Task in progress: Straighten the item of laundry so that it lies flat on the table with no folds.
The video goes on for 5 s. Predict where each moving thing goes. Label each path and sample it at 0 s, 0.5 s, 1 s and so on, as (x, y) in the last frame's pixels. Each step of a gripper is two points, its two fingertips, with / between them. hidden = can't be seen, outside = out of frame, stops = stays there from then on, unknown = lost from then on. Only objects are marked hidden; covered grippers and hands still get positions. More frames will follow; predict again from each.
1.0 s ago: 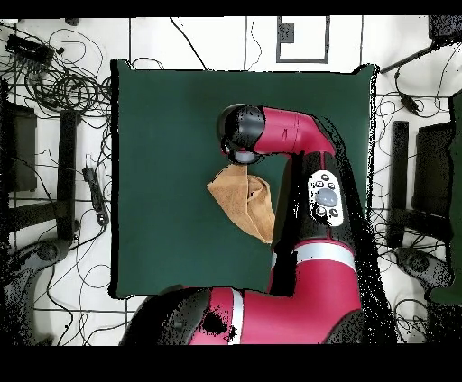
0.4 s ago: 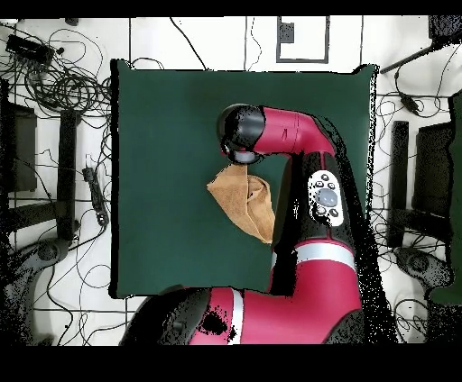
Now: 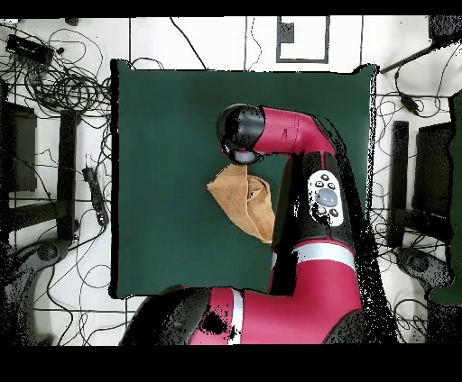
gripper: (236, 149)/(251, 149) (236, 149)/(251, 149) (236, 149)/(251, 149) (236, 149)/(251, 149) (236, 149)/(250, 149) (236, 149)/(250, 149) (236, 149)/(250, 149) (235, 149)/(250, 148) (235, 148)/(250, 147) (237, 142)/(252, 141) (238, 138)/(254, 138)

